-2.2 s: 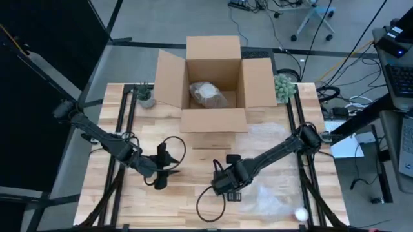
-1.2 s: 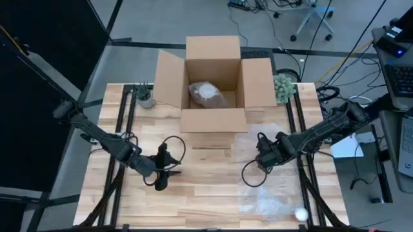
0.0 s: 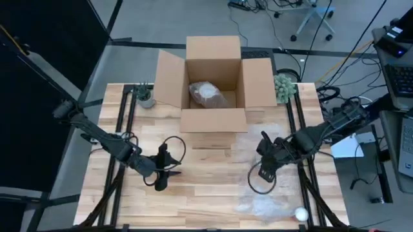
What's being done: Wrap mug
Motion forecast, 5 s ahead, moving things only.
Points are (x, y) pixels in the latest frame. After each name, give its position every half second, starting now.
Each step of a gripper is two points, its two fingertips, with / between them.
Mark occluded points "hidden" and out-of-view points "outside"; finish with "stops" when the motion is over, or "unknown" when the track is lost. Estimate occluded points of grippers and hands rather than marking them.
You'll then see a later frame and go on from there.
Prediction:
clear bubble wrap sheet: (267, 171) (267, 171) (267, 171) (267, 171) (266, 170) (266, 170) (266, 168) (266, 162) (266, 158) stops
right gripper: (261, 162)/(263, 153) (264, 185)/(269, 177) (260, 203)/(267, 195) (261, 206)/(267, 199) (262, 204)/(266, 199) (263, 202)/(266, 199) (263, 197)/(264, 195) (259, 176)/(259, 174) (256, 159)/(256, 156) (257, 153)/(256, 150) (259, 155)/(257, 149)

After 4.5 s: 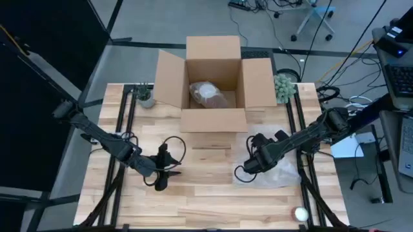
right gripper: (257, 153)/(256, 150) (259, 155)/(257, 149) (262, 157)/(261, 148) (263, 162)/(264, 153) (262, 166)/(260, 156) (260, 167)/(256, 159) (257, 166)/(254, 162) stops

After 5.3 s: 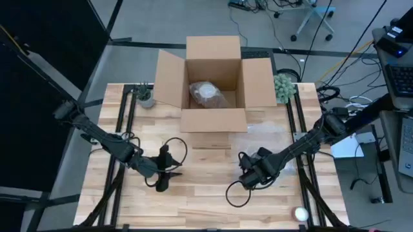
clear bubble wrap sheet: (261, 155) (258, 158) (251, 164) (247, 168) (247, 168) (247, 169) (245, 171) stops
light blue mug: (260, 161) (255, 165) (245, 173) (241, 179) (241, 179) (241, 179) hidden (241, 179) stops
left gripper: (183, 165)/(183, 174) (183, 166)/(183, 174) (183, 166)/(183, 174) (183, 166)/(183, 175) (183, 166)/(183, 175) (183, 166)/(183, 175) (183, 166)/(183, 175) (189, 169)/(189, 179) (205, 175)/(205, 183) (217, 177)/(216, 185) (221, 174)/(220, 183)
right gripper: (254, 167)/(252, 164) (248, 171)/(247, 168) (239, 179)/(238, 176) (234, 184)/(233, 182) (235, 185)/(233, 181) (236, 185)/(233, 180) (240, 185)/(236, 177) (257, 181)/(253, 173) (260, 186)/(257, 177) (257, 189)/(253, 181) (249, 188)/(245, 180)

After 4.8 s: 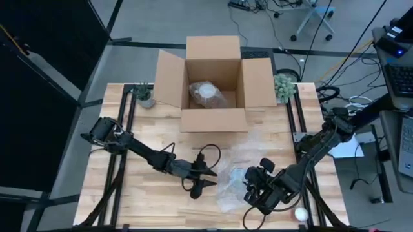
left gripper: (217, 175)/(217, 184) (225, 172)/(225, 182) (226, 166)/(226, 176) (239, 169)/(238, 180) (241, 171)/(240, 182) (241, 171)/(239, 182) (240, 171)/(239, 182) (232, 171)/(231, 181) (232, 172)/(230, 181) (240, 174)/(238, 185) (241, 174)/(238, 186)
right gripper: (252, 189)/(248, 181) (245, 186)/(241, 178) (243, 188)/(239, 179) (245, 189)/(241, 180) (247, 189)/(243, 180) (245, 187)/(242, 181) (243, 185)/(241, 181) (243, 185)/(241, 182) (242, 185)/(240, 182) (244, 187)/(241, 181) (248, 188)/(244, 179)

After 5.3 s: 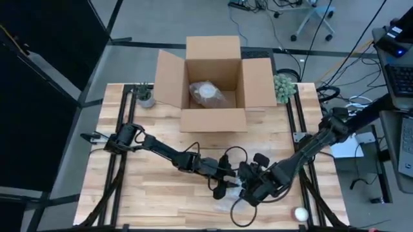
left gripper: (241, 174)/(239, 186) (241, 174)/(239, 186) (233, 157)/(232, 165) (228, 155)/(228, 163) stops

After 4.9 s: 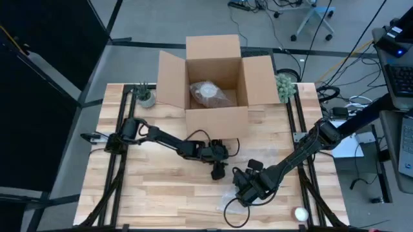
clear bubble wrap sheet: (247, 178) (246, 178) (246, 179) (246, 179) (245, 180) (245, 181) (247, 183) (248, 186) (250, 189) (251, 191) (252, 193)
right gripper: (244, 185)/(242, 182) (244, 185)/(242, 182) (243, 186)/(241, 182) (242, 186)/(240, 183) (242, 186)/(240, 183) (243, 187)/(241, 184) (244, 188)/(242, 185) (245, 191)/(243, 187) (247, 193)/(245, 189) (249, 195)/(247, 192) (250, 197)/(248, 193)

